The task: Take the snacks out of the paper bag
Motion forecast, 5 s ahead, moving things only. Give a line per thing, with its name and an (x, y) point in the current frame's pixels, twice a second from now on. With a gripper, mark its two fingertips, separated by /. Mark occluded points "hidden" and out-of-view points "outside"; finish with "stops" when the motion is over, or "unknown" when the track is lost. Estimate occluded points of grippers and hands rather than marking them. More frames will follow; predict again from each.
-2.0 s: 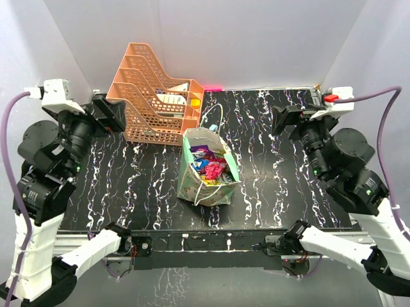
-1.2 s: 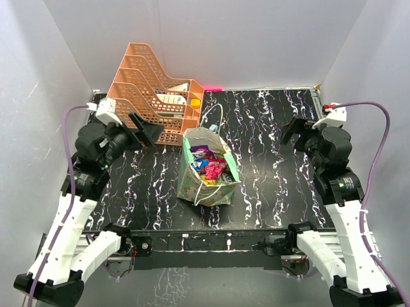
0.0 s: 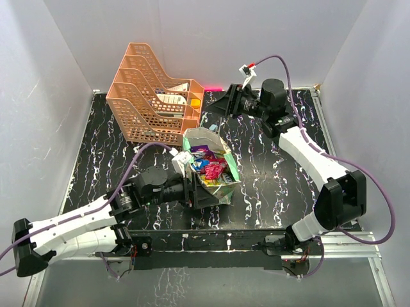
green paper bag: (208, 168) (212, 165) (217, 166) (222, 170) stops
purple candy packet: (203, 153) (207, 152) (216, 151) (228, 155) (234, 157) stops
robot's left gripper: (210, 197)/(218, 200) (207, 187)/(207, 187) (193, 175)/(194, 175) (192, 164)/(193, 164) (180, 152)/(195, 150) (172, 168)/(189, 161) (175, 161)/(192, 156) (181, 155)/(195, 148) (186, 150)/(196, 146) (192, 158)/(202, 155) (200, 153)/(209, 149)
robot's right gripper: (206, 108)/(211, 107) (214, 104)/(215, 104) (243, 103)/(244, 103) (266, 122)/(267, 122) (270, 126)/(271, 126) (269, 126)/(270, 126) (268, 126)/(269, 127) stops

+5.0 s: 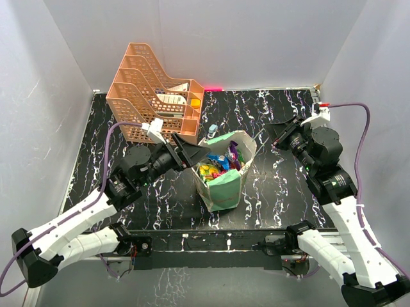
green paper bag: (224, 169) (224, 169) (226, 168) (204, 165) (165, 162) (157, 173) (167, 181) (168, 182) (159, 180) (148, 178) (143, 178)
purple candy packet: (234, 157) (234, 157) (237, 156) (216, 154) (180, 156) (172, 167) (184, 174) (184, 174) (175, 171) (160, 167) (152, 164)
robot's left gripper: (200, 152)/(210, 149) (207, 143)/(213, 140) (208, 139)/(209, 139) (180, 126)/(180, 126) (143, 114)/(143, 114) (143, 131)/(144, 131) (175, 144)/(176, 144) (171, 146)/(172, 146) (139, 150)/(140, 150) (114, 155)/(115, 155) (114, 154)/(115, 154)
robot's right gripper: (266, 124)/(267, 125) (266, 125)/(267, 125) (266, 126)/(267, 126) (249, 128)/(250, 128) (193, 144)/(194, 144) (191, 158)/(192, 158) (209, 182)/(210, 182) (223, 170)/(236, 168) (172, 179)/(183, 179) (167, 167)/(179, 168) (163, 164)/(177, 163)

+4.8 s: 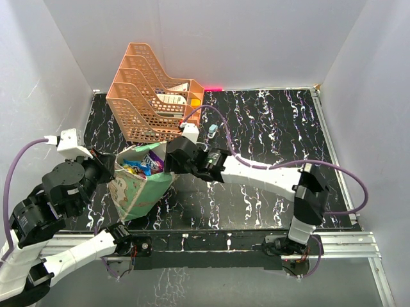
green paper bag: (143, 178) (143, 178) (144, 178) (147, 179) (154, 180) (166, 177) (171, 174) (170, 174) (170, 174) (168, 176) (166, 176)
purple candy packet: (152, 164) (152, 164) (153, 164) (157, 165) (167, 175) (181, 170) (186, 163) (183, 162) (183, 163) (181, 164) (178, 163)
green candy packet: hidden hidden hidden hidden (179, 182) hidden hidden (190, 169) (190, 169) hidden hidden
robot's left gripper: (114, 154)/(114, 154) (115, 154)/(116, 154) (115, 154)/(116, 154) (124, 150)/(125, 150) (141, 138)/(142, 138) (140, 132)/(140, 132) (144, 132)/(144, 132) (140, 136)/(141, 136) (137, 138)/(138, 137) (133, 142)/(134, 142) (133, 144)/(133, 144)
robot's right gripper: (164, 165)/(177, 165) (180, 142)/(201, 141) (191, 144)/(202, 146) (177, 142)/(178, 142) (172, 173)/(173, 172) (170, 158)/(171, 157) (189, 179)/(190, 178) (199, 149)/(213, 147) (181, 139)/(196, 135) (183, 159)/(194, 157) (173, 161)/(181, 160)

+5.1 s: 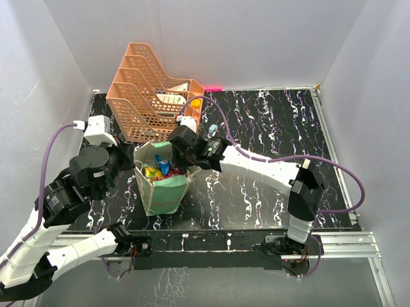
purple candy packet: (177, 163) (176, 159) (171, 145) (214, 115) (261, 136) (266, 128) (262, 119) (266, 130) (267, 132) hidden (267, 132)
robot's left gripper: (133, 144)/(133, 144) (133, 144)/(134, 144) (136, 144)/(137, 144) (137, 143)/(138, 143) (139, 143)/(139, 143) (143, 144)/(144, 143) (147, 144)/(147, 144) (150, 145)/(151, 144) (149, 145)/(149, 145) (146, 144)/(147, 144) (144, 140)/(144, 140)
robot's right gripper: (173, 162)/(177, 161) (174, 156)/(176, 156) (170, 141)/(172, 140) (215, 96)/(217, 96) (276, 124)/(278, 124) (266, 104)/(267, 105) (275, 135)/(276, 137) (282, 147)/(287, 155) (249, 153)/(259, 157) (193, 133)/(209, 131) (186, 161)/(187, 161)

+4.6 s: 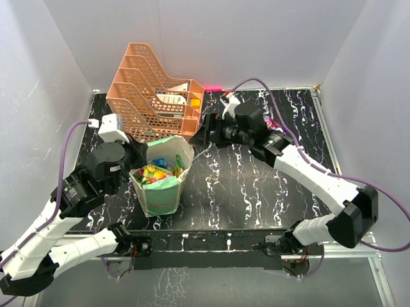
green paper bag: (163, 175) (165, 179) (167, 182) (166, 182) (164, 182) (169, 186) (171, 187) (170, 187) stops
green candy packet: (179, 168) (177, 175) (177, 182) (180, 188) (176, 187) (182, 191) (184, 190) (182, 188) stops
robot's left gripper: (146, 144)/(146, 144) (146, 133)/(146, 133) (160, 131)/(161, 131) (158, 125)/(158, 125) (178, 137)/(179, 137) (173, 151)/(174, 152) (168, 150)/(168, 150) (161, 148)/(162, 148) (160, 149)/(160, 150) (158, 150)/(159, 150) (156, 149)/(157, 149)
robot's right gripper: (189, 141)/(206, 140) (182, 177)/(183, 177) (181, 191)/(185, 190) (182, 201)/(186, 199) (174, 206)/(178, 204) (199, 207)/(211, 202) (197, 204)/(201, 181) (194, 198)/(188, 184) (190, 195)/(185, 185) (182, 192)/(179, 187) (185, 186)/(185, 184)

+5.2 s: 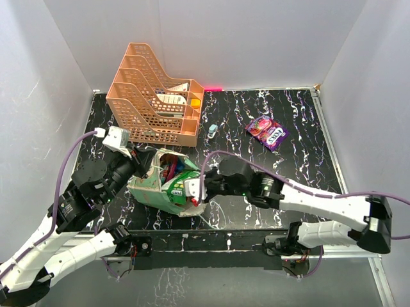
green candy packet: (181, 187) (211, 144) (255, 135) (274, 126) (269, 123) (268, 127) stops
robot's left gripper: (155, 148)/(156, 148) (151, 147)/(152, 147) (152, 146)/(153, 146) (152, 146)/(153, 146) (151, 146)/(152, 147) (151, 147)/(152, 147) (151, 147)/(152, 147) (156, 154)/(156, 154) (162, 161)/(162, 161) stops
robot's right gripper: (188, 182)/(188, 180) (222, 152)/(223, 150) (268, 138)/(269, 138) (280, 121)/(282, 120) (272, 120)/(273, 120) (267, 128)/(268, 127) (259, 136)/(269, 130) (238, 141)/(257, 134) (195, 188)/(199, 179) (183, 201)/(186, 196) (168, 212)/(173, 203)

